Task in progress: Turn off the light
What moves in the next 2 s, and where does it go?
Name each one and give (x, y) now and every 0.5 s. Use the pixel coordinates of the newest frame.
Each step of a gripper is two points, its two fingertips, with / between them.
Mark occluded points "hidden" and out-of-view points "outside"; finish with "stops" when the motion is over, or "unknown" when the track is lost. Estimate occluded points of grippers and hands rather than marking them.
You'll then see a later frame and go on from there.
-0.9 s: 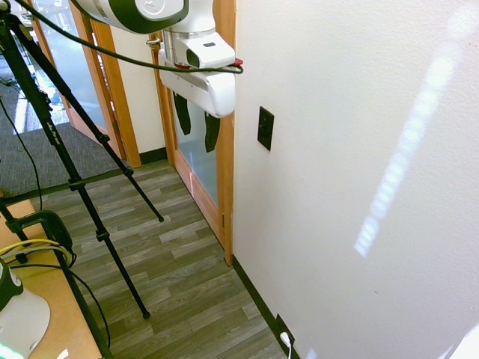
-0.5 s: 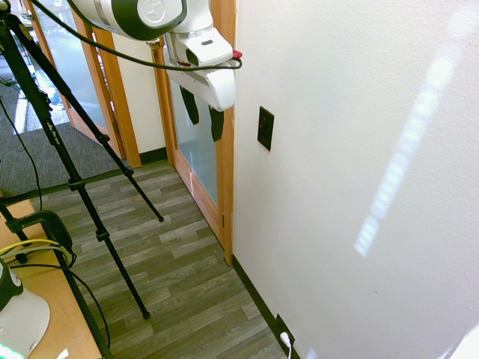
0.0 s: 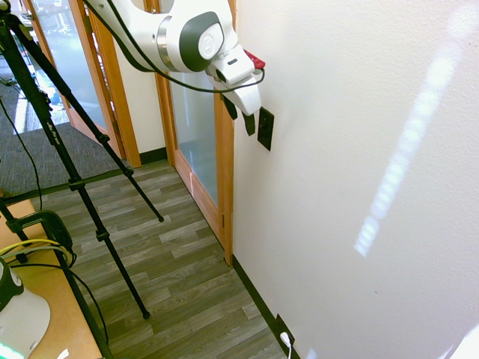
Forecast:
robot gripper: (234, 119)/(251, 135) (245, 120)/(259, 132) (255, 120)/(268, 130) (258, 126)/(268, 135) (259, 135)/(269, 146)

